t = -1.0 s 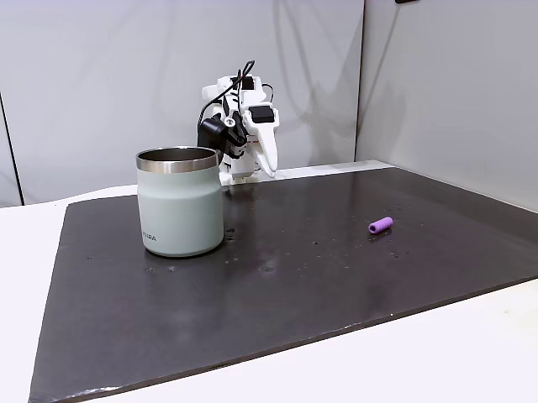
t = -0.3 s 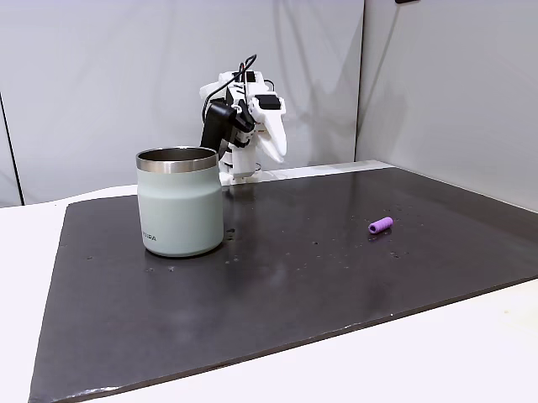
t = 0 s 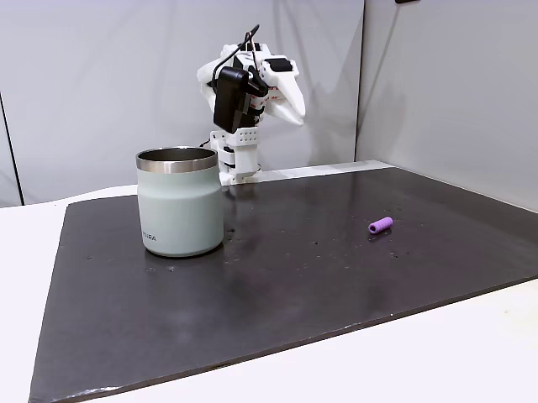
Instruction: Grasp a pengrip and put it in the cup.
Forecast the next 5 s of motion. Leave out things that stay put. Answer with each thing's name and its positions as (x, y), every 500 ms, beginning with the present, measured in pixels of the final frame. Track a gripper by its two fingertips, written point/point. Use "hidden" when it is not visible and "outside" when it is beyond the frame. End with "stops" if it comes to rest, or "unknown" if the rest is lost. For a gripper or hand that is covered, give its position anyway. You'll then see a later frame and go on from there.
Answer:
purple pen grip: (381, 225) (381, 225) (381, 225) (381, 225) (381, 225) (381, 225) (381, 225) (378, 224) (357, 202) (279, 151) (200, 107)
white robot gripper: (303, 116)/(301, 124) (359, 79)/(356, 87) (403, 80)/(400, 87) (426, 134)/(421, 141) (414, 179)/(406, 182) (397, 205)/(384, 202) (387, 232)/(369, 223) (382, 232)/(371, 224) (357, 208)/(350, 201) (277, 155)/(276, 149) (196, 109)/(200, 105)

